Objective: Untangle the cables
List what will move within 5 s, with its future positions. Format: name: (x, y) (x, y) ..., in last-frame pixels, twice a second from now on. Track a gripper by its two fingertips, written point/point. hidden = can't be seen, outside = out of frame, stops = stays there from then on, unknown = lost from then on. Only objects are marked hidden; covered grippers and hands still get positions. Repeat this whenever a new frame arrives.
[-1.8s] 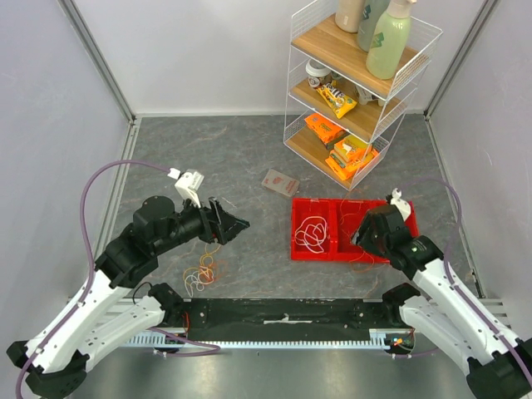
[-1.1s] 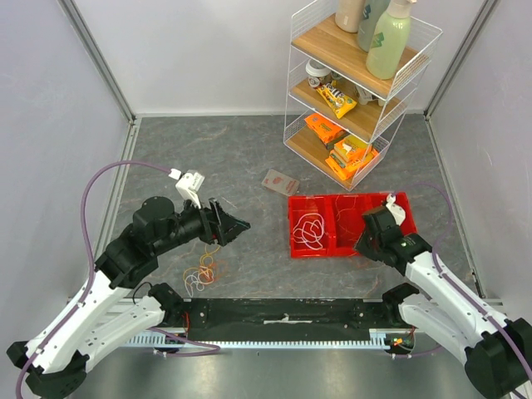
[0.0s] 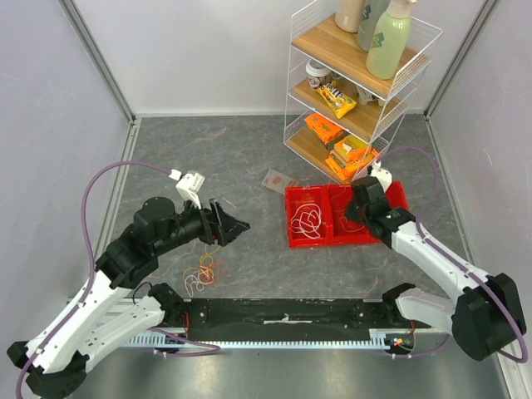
white cable: (194, 284) (194, 284) (194, 284) (194, 284) (194, 284) (194, 284) (196, 278) (196, 278) (198, 279) (217, 272) (221, 251)
orange cable: (210, 272) (210, 272) (210, 272) (210, 272) (210, 272) (211, 272) (214, 273) (213, 273) (215, 273) (227, 256) (248, 229)
yellow cable: (204, 262) (204, 262) (204, 262) (204, 262) (204, 262) (204, 262) (204, 263) (206, 261) (208, 261) (220, 249) (214, 244)
robot's left gripper: (232, 219)/(248, 224) (232, 219)/(249, 224) (233, 230)/(249, 234) (210, 250)/(230, 242) (200, 260)/(219, 247) (203, 263)/(216, 254) (227, 243)/(227, 243) (195, 258)/(209, 248) (201, 268)/(211, 260) (214, 262)/(214, 262) (200, 233)/(200, 233)
robot's right gripper: (349, 209)/(349, 209) (343, 205)/(356, 208) (333, 183)/(351, 182) (340, 178)/(341, 178) (352, 190)/(352, 190) (342, 224)/(354, 225) (287, 235)/(303, 226) (221, 280)/(233, 269) (226, 274)/(228, 271) (244, 247)/(244, 247) (289, 211)/(289, 211)

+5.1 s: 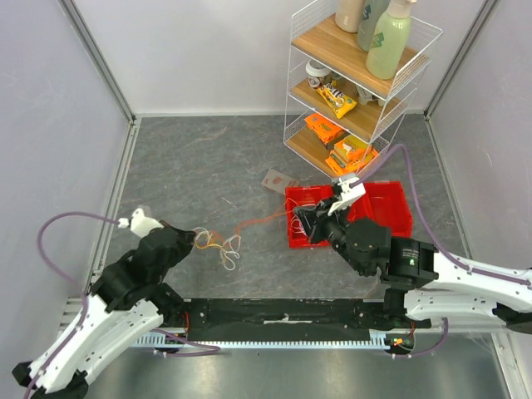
white cable: (221, 248) (183, 240) (200, 249) (252, 261) (279, 265) (277, 264) (262, 261) (246, 256) (230, 250) (222, 248) (222, 249)
orange cable: (252, 224) (242, 222) (275, 218) (318, 204) (336, 196) (334, 196) (334, 198) (337, 200) (341, 203) (346, 207) (348, 208)
yellow cable: (213, 244) (174, 233) (199, 250) (252, 250) (275, 250) (278, 253) (267, 252) (249, 247) (231, 243) (222, 241) (222, 242)
robot's left gripper: (192, 232)/(192, 232) (146, 216)/(146, 216) (191, 234)/(191, 234) (195, 253)/(213, 242) (243, 247)/(259, 249) (270, 260)/(285, 266) (237, 247)/(237, 247) (208, 234)/(208, 234) (212, 238)/(212, 238) stops
robot's right gripper: (293, 208)/(293, 208) (296, 221)/(296, 221) (351, 188)/(351, 188) (375, 174)/(375, 174) (386, 168)/(386, 168) (381, 171)/(381, 171) (390, 174)/(390, 174) (435, 174)/(435, 174) (389, 174)/(389, 174) (383, 149)/(383, 149) (380, 150)/(380, 150)

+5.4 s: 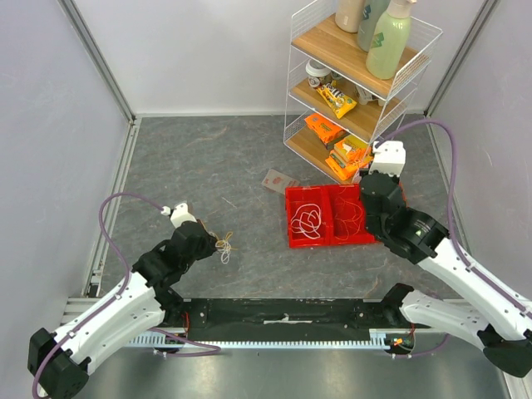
white cable: (223, 249) (223, 249) (229, 249) (235, 252) (235, 250) (235, 246) (236, 242) (221, 229) (194, 228) (196, 232) (208, 234)
yellow cable: (223, 243) (223, 243) (230, 244) (237, 247) (237, 248) (238, 248) (241, 251) (245, 245) (195, 244) (201, 243) (204, 256)
robot's left gripper: (214, 239)/(214, 239) (214, 237)/(214, 237) (222, 236)/(222, 236) (228, 237)/(228, 237) (232, 240)/(232, 240) (232, 237)/(232, 237) (230, 231)/(230, 231) (208, 212)/(208, 212) (158, 201)/(158, 201) (186, 204)/(186, 204) (203, 203)/(203, 203)
robot's right gripper: (374, 173)/(374, 173) (359, 220)/(359, 220) (344, 219)/(362, 219) (271, 236)/(288, 225) (229, 257)/(240, 244) (237, 257)/(250, 247) (251, 246)/(262, 240) (269, 247)/(269, 247) (276, 249)/(276, 249) (233, 243)/(253, 225) (199, 233)/(213, 218)

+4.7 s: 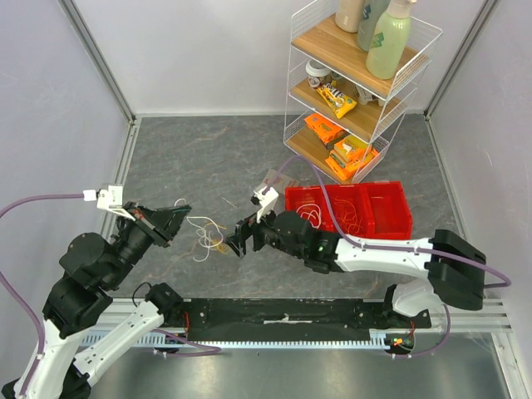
white cable: (202, 234) (205, 230) (198, 220) (212, 207) (212, 207) (212, 212) stops
yellow cable: (215, 243) (202, 250) (196, 233) (216, 225) (215, 217) (217, 224) (220, 230) (219, 225) (218, 219) (220, 222) (222, 223)
robot's left gripper: (189, 205)/(189, 205) (205, 203)/(205, 203) (181, 182)/(181, 182) (194, 170)/(194, 170) (194, 170)/(194, 170) (196, 173)/(196, 173) (198, 173)/(198, 173) (198, 174)/(198, 174) (200, 175)/(200, 175) stops
robot's right gripper: (224, 238)/(243, 221) (197, 245)/(205, 235) (232, 246)/(232, 246) (241, 240)/(259, 226) (227, 247)/(238, 230) (234, 225)/(244, 217) (223, 232)/(233, 224) (239, 226)/(251, 217) (229, 239)/(239, 230) (229, 233)/(241, 224) (226, 228)/(237, 219)

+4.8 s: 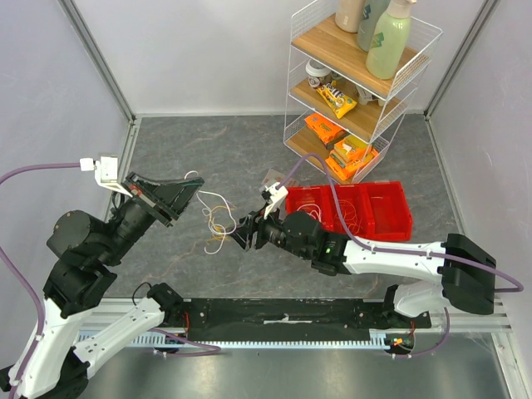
white cable: (215, 214) (214, 213) (172, 221) (202, 232) (245, 255) (249, 271) (256, 262) (257, 256) (252, 254) (267, 257) (292, 223)
yellow cable: (219, 223) (226, 223) (237, 229) (235, 239) (228, 255) stops
robot's left gripper: (202, 177)/(202, 177) (195, 173)/(195, 173) (126, 170)/(126, 170) (204, 187)/(204, 187) (255, 233)/(255, 233) (260, 240)/(260, 240) (261, 235)/(261, 235) (257, 227)/(257, 227) (258, 225)/(258, 225) (255, 223)/(260, 227) (233, 222)/(247, 228)
robot's right gripper: (227, 229)/(239, 220) (233, 225)/(233, 225) (254, 231)/(255, 231) (271, 223)/(293, 212) (262, 241)/(276, 219) (252, 255)/(259, 232) (249, 257)/(251, 252) (250, 257)/(254, 248) (252, 255)/(256, 247) (260, 242)/(260, 242) (298, 188)/(298, 188)

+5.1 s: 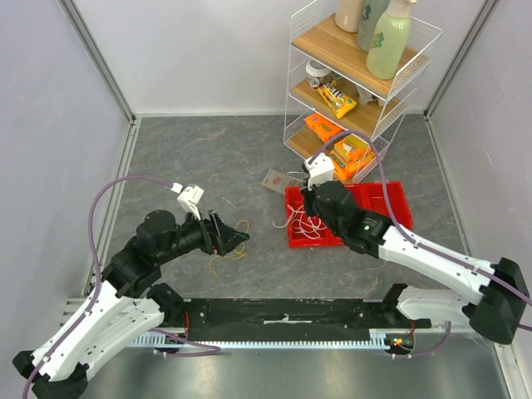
white cable: (300, 212) (307, 208) (307, 210) (308, 214) (308, 219) (308, 221) (306, 221) (299, 221) (298, 221) (297, 219) (296, 215)
robot's left gripper: (233, 230)/(248, 234) (235, 231)/(251, 234) (234, 231)/(249, 235) (234, 232)/(249, 235) (236, 250)/(252, 249) (237, 253)/(252, 252) stops
robot's right gripper: (304, 190)/(304, 190) (325, 179)/(325, 179) (304, 193)/(304, 193) (312, 203)/(312, 203) (309, 217)/(311, 217) (302, 213)/(323, 208) (302, 210)/(311, 208) (295, 218)/(314, 213) (283, 226)/(294, 220) (288, 222)/(289, 221) (291, 212)/(291, 212)

